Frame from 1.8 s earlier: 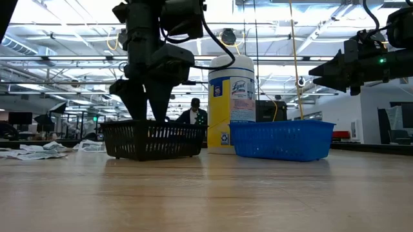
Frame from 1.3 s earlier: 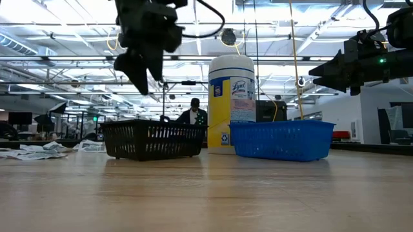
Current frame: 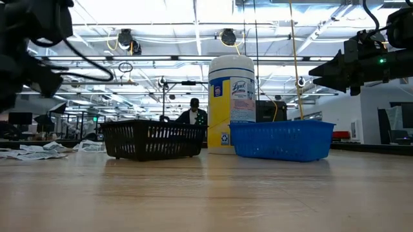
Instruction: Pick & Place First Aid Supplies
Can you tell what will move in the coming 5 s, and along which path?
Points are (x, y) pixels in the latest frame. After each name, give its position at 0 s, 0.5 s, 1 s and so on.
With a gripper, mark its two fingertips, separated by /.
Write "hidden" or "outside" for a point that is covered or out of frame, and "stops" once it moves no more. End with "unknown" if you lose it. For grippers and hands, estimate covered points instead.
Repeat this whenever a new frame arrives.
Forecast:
white paper packet: (10, 153) (9, 153) hidden hidden hidden (97, 71) hidden hidden hidden hidden hidden
robot's left gripper: outside outside outside outside outside (78, 84)/(78, 84) (135, 101)/(135, 101) (146, 120)/(149, 119) (137, 116)/(148, 111) (78, 100)/(77, 90) (4, 107)/outside

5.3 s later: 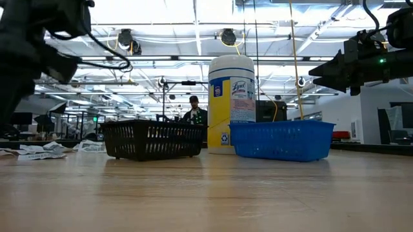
robot's left gripper: outside outside outside outside outside (27, 85)/(27, 85) (117, 83)/(117, 83) (150, 114)/(150, 114) (152, 124)/(155, 124) (154, 126)/(167, 122) (134, 105)/(136, 97)

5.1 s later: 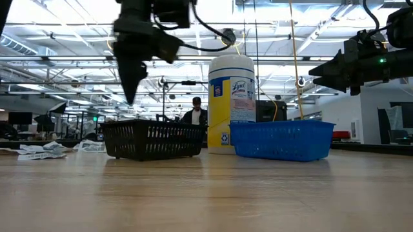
black plastic basket: (154, 140) (154, 140) (154, 140) (154, 140) (154, 140) (149, 134) (147, 132) (150, 140) stops
long wrapped bandage: (8, 151) (8, 151) (8, 151) (8, 151) (8, 151) (14, 151) (16, 151) (14, 151) (14, 151) (13, 152) (11, 153)
robot's left gripper: (125, 103)/(123, 95) (57, 100)/(40, 93) (20, 107)/(5, 105) (13, 121)/(2, 122) (5, 134)/outside (6, 145)/outside (5, 142)/outside (23, 131)/(13, 139) outside/(2, 149) (1, 149)/(15, 158) (1, 156)/(5, 158)

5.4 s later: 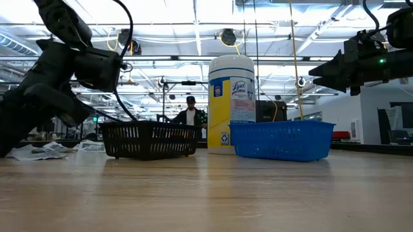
long wrapped bandage: (10, 153) (31, 127) (53, 101) hidden hidden hidden hidden hidden hidden hidden hidden
white printed wipe packet: (42, 155) (46, 156) (50, 156) stops
robot's left gripper: (0, 160)/(1, 160) (16, 123)/(16, 123) (43, 96)/(43, 96) (132, 71)/(132, 71) (155, 98)/(155, 98) (152, 106)/(162, 104) (142, 105)/(167, 98) (97, 87)/(112, 81) outside outside outside

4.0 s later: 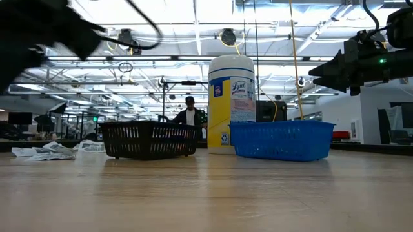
small pale packet: hidden hidden hidden hidden hidden hidden hidden hidden (88, 98) (106, 109) (148, 111)
robot's left gripper: outside outside outside outside outside outside outside outside (84, 96)/(84, 96) (106, 111)/(106, 111) (149, 115)/(149, 115)

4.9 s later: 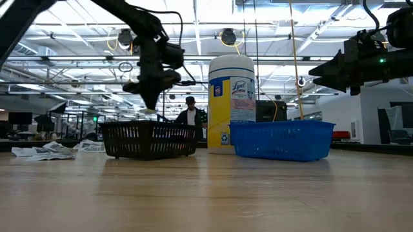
white printed wipe packet: (50, 156) (50, 156) (50, 156) (50, 156) (50, 156) (50, 156) (50, 156) (50, 156) (50, 156) (49, 150) (57, 125)
robot's left gripper: (148, 112)/(148, 112) (152, 132)/(152, 132) (153, 133)/(163, 131) (152, 120)/(165, 117) (139, 109)/(152, 105) (108, 103)/(116, 97) (76, 99)/(79, 90) (55, 117)/(56, 112) (50, 149)/(47, 150) (45, 160)/(39, 163) (36, 144)/(35, 144)

